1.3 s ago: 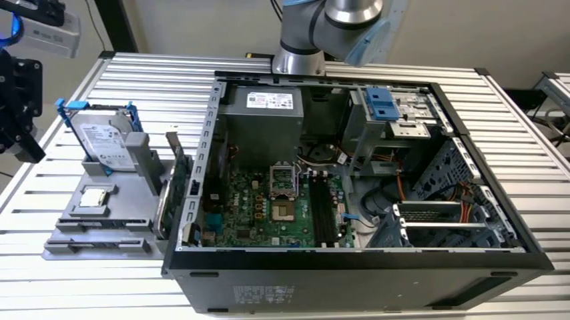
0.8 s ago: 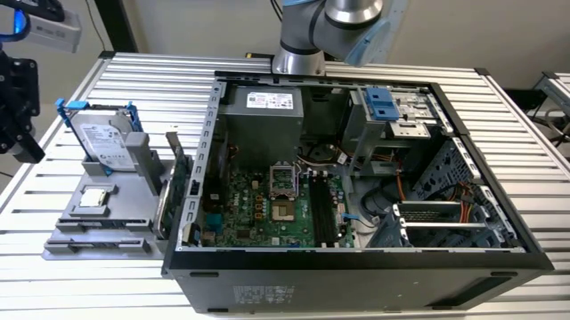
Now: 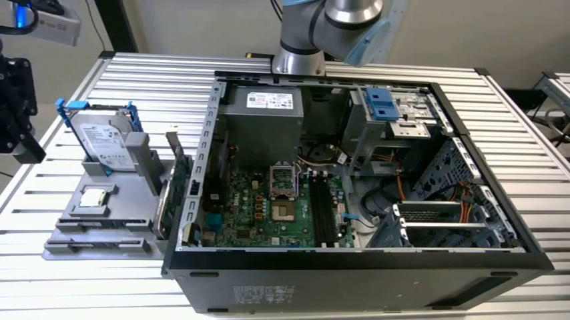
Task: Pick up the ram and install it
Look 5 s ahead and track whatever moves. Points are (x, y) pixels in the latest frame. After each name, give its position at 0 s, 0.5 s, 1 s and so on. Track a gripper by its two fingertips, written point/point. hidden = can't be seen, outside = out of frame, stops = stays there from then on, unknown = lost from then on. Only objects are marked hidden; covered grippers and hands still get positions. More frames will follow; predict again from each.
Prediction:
gripper: (35, 159)/(35, 159) (34, 159)/(34, 159) (34, 160)/(34, 160) (37, 161)/(37, 161) (40, 161)/(40, 161) (39, 161)/(39, 161) (49, 126)/(14, 185) (49, 126)/(14, 185) (50, 128)/(15, 186) (52, 130)/(17, 188) (53, 132)/(19, 189)

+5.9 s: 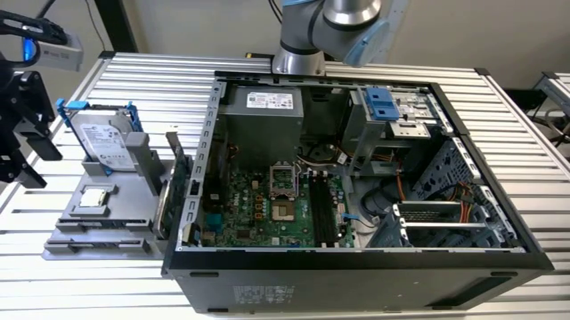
gripper: (56, 140)/(22, 197) (58, 144)/(26, 201) (58, 146)/(26, 202) (58, 146)/(26, 202) (60, 149)/(28, 205) (60, 152)/(29, 208) (62, 156)/(32, 211) (64, 159)/(34, 214) (66, 162)/(38, 217) (69, 166)/(41, 220) (72, 170)/(45, 224)

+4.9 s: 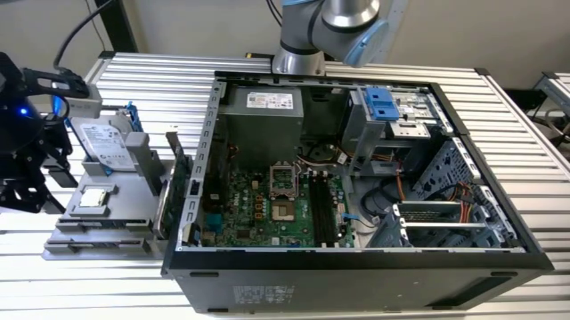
gripper: (71, 169)/(44, 223) (73, 175)/(47, 229) (75, 180)/(49, 235) (77, 185)/(52, 239) (80, 189)/(55, 243) (82, 193)/(58, 247) (84, 198)/(61, 252) (86, 203)/(63, 256) (88, 207)/(66, 261) (90, 211)/(68, 265) (91, 215)/(70, 268)

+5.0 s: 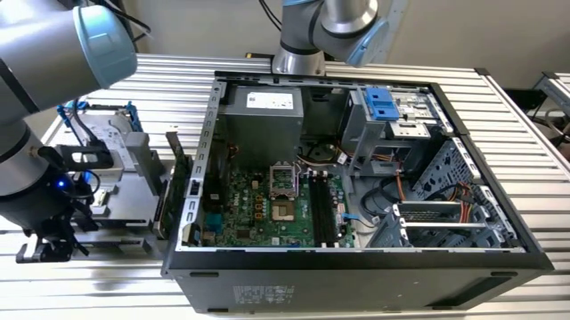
gripper: (91, 215)/(70, 268) (92, 216)/(71, 269) (92, 216)/(71, 269) (91, 216)/(70, 269) (91, 216)/(71, 269) (91, 216)/(71, 269) (91, 216)/(71, 269) (91, 216)/(71, 269) (85, 245)/(85, 245) stops

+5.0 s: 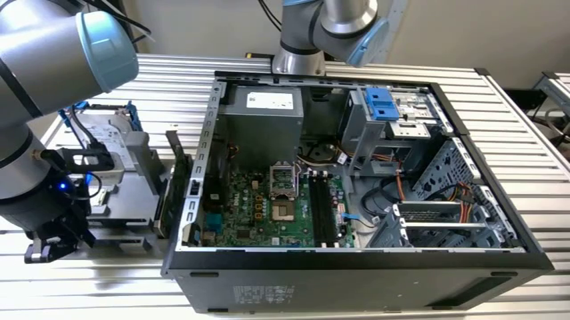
green RAM stick: (95, 244) (95, 243) (95, 243) (94, 241) (92, 239) (91, 238) (90, 237) (88, 236) (86, 234) stops
gripper: (85, 245)/(85, 245) (85, 245)/(85, 245) (84, 244)/(84, 244) (83, 242)/(83, 242) (81, 241)/(81, 241) (80, 240)/(80, 240) (79, 239)/(79, 239) (77, 237)/(77, 237) stops

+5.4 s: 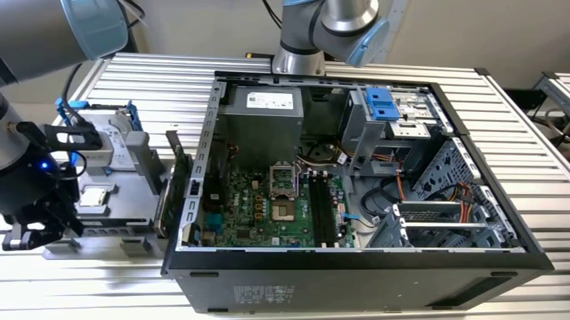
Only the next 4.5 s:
green RAM stick: (84, 232) (83, 232) (83, 231) (82, 230) (81, 229) (80, 228) (78, 226) (76, 224) (74, 221) (72, 219)
gripper: (74, 233)/(74, 233) (73, 232)/(73, 232) (73, 232)/(73, 232) (73, 232)/(73, 232) (72, 231)/(72, 231) (70, 230)/(70, 230) (68, 227)/(68, 227) (66, 225)/(66, 225) (63, 222)/(63, 222) (61, 220)/(61, 220)

